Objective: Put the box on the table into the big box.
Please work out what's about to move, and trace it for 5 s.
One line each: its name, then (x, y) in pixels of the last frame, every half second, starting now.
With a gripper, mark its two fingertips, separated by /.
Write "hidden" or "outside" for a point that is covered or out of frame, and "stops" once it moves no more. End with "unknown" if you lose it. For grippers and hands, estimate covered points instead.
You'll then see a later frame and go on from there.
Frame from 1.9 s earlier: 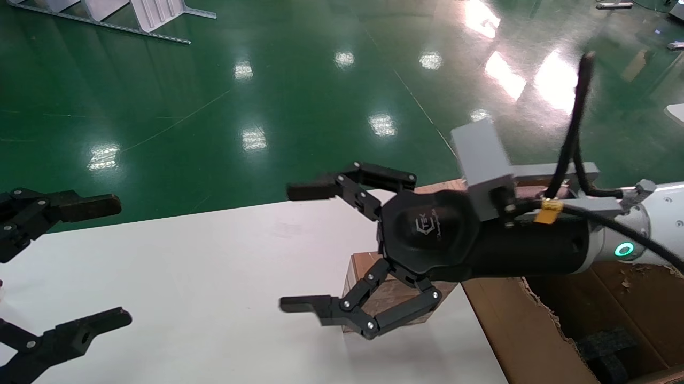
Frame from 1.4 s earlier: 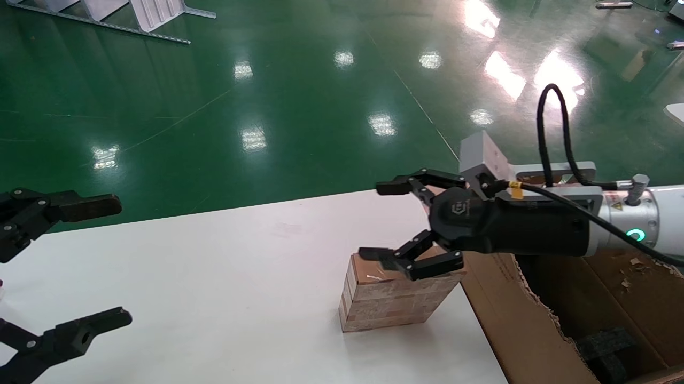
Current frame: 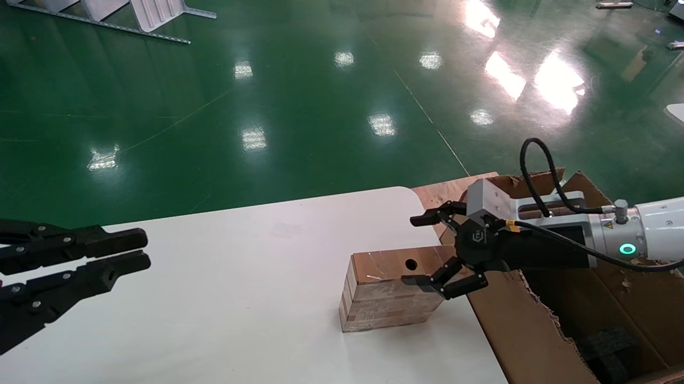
small brown cardboard box with a hole: (398, 288) (398, 288) (398, 288) (398, 288) (398, 288) (398, 288) (398, 284) (412, 220) (498, 150) (601, 193) (611, 237)
robot's left gripper: (78, 265)/(76, 242) (78, 255)/(78, 250) (78, 255)/(78, 250) (78, 255)/(78, 250) (78, 262)/(77, 244) (72, 283)/(68, 228) (59, 305)/(54, 215) (54, 312)/(49, 212) stops
robot's right gripper: (404, 278)/(410, 232) (406, 283)/(411, 238) (405, 288)/(410, 243) (405, 289)/(409, 244) (406, 289)/(409, 244) (405, 288)/(408, 246) (401, 280)/(404, 252) (402, 214)/(406, 194) (543, 114)/(554, 95) (594, 170)/(606, 158) (617, 202)/(631, 193)

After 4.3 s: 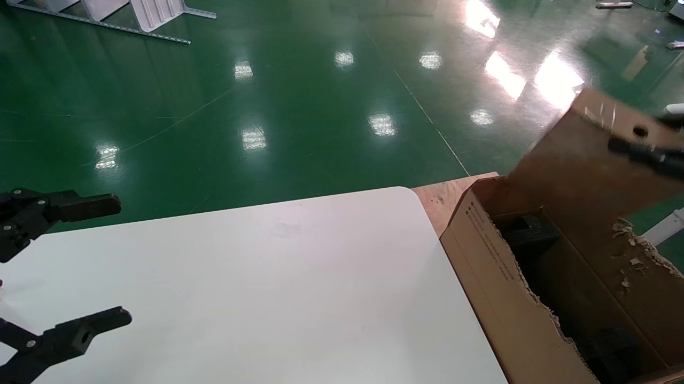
small brown cardboard box with a hole: (596, 175) (607, 219) (618, 263) (621, 269) (624, 275) (621, 274) (618, 273) (612, 272) (616, 277) (617, 279) (595, 286)
robot's right gripper: (592, 147)/(604, 132) (603, 191)/(616, 181) (639, 218)/(655, 211) (648, 233)/(665, 229) (646, 241)/(663, 238) (650, 239)/(667, 236) (641, 241)/(657, 238) (631, 246)/(648, 243) (633, 256)/(649, 254) (632, 260)/(648, 258) (630, 263)/(653, 260)

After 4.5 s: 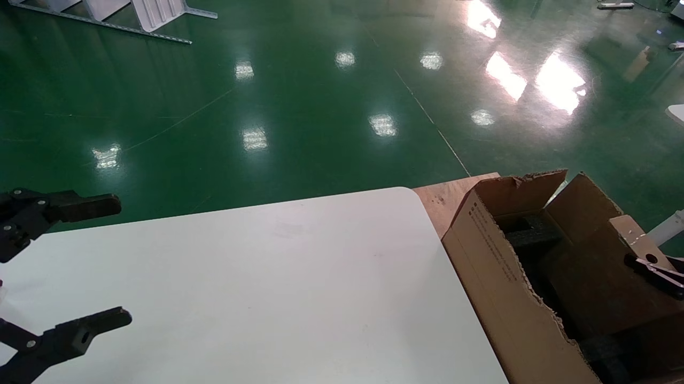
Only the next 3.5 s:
small brown cardboard box with a hole: (617, 279) (595, 286) (573, 293) (556, 299) stops
robot's right gripper: (632, 260)/(648, 258) (630, 263)/(653, 260) (598, 232)/(630, 225) (533, 166)/(565, 148) (490, 115)/(521, 87) (460, 108)/(487, 75) (412, 119)/(434, 78) (355, 161)/(370, 108)

